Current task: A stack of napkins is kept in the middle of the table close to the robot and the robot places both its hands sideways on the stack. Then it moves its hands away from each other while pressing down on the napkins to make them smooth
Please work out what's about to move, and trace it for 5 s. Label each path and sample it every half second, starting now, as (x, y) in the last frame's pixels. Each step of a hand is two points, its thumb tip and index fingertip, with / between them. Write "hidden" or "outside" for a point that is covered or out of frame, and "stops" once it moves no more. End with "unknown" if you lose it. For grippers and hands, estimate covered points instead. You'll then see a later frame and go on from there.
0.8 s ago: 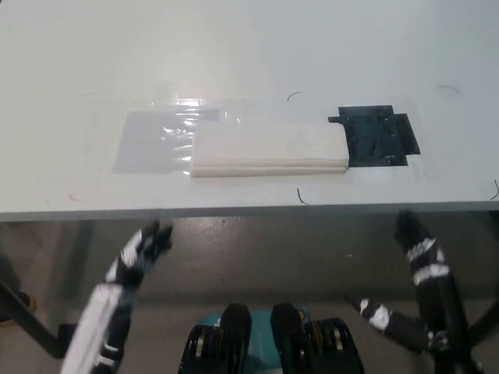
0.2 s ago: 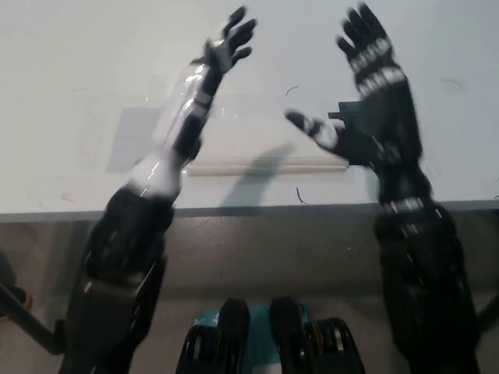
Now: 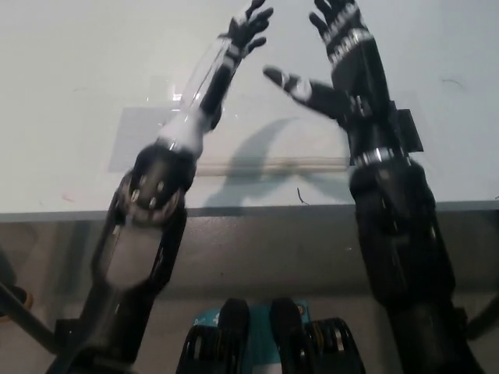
stack of white napkins: (269, 146) (269, 145) (268, 144) (268, 150) (268, 159) (271, 159) (272, 159) (270, 159) stops
left robot hand: (233, 21)/(262, 0) (229, 8)/(253, 0) (233, 19)/(251, 27) (242, 63)/(256, 79) (241, 92)/(255, 99) (182, 97)/(198, 102) (155, 100)/(173, 102) (146, 130)/(168, 121) (125, 206)/(149, 179) (125, 347)/(159, 305) (125, 343)/(150, 314)
right robot hand: (266, 71)/(333, 0) (261, 49)/(316, 2) (261, 59)/(299, 26) (265, 111)/(288, 75) (265, 136)/(288, 97) (303, 121)/(338, 92) (344, 121)/(379, 91) (374, 155)/(420, 114) (400, 242)/(455, 185) (413, 321)/(431, 279) (392, 343)/(388, 301)

